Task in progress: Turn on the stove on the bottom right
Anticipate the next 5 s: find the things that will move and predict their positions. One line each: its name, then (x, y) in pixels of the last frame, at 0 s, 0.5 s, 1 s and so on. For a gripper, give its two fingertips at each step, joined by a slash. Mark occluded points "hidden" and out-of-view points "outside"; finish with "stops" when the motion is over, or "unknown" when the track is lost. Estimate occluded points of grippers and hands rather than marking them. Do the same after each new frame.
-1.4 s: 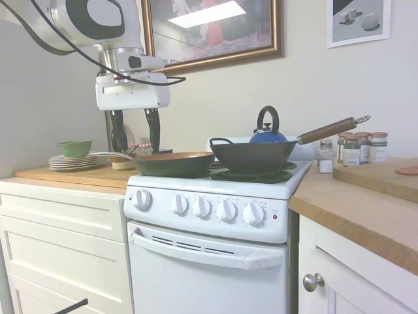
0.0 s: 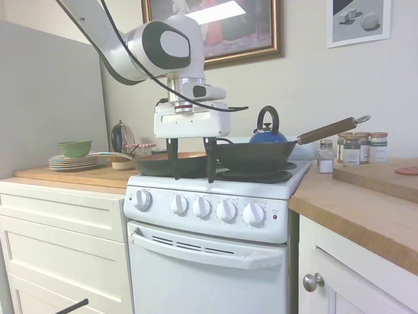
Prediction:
gripper: (207, 179)/(180, 176) (219, 179)/(192, 177) (220, 184)/(202, 183) (228, 188)/(224, 188) (240, 195)/(240, 195) (248, 200)/(248, 200) (252, 203)/(252, 203) (255, 205)/(255, 205) (247, 206)/(247, 206) (239, 216)/(239, 216) (239, 227)/(239, 227)

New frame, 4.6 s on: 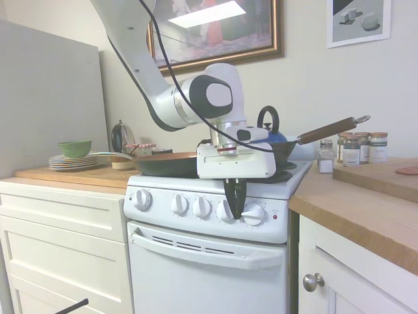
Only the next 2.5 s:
gripper: (239, 216)/(239, 216) (239, 229)/(239, 229) (240, 236)/(240, 236) (241, 230)/(241, 230) (223, 204)/(223, 204) (204, 193)/(200, 193)

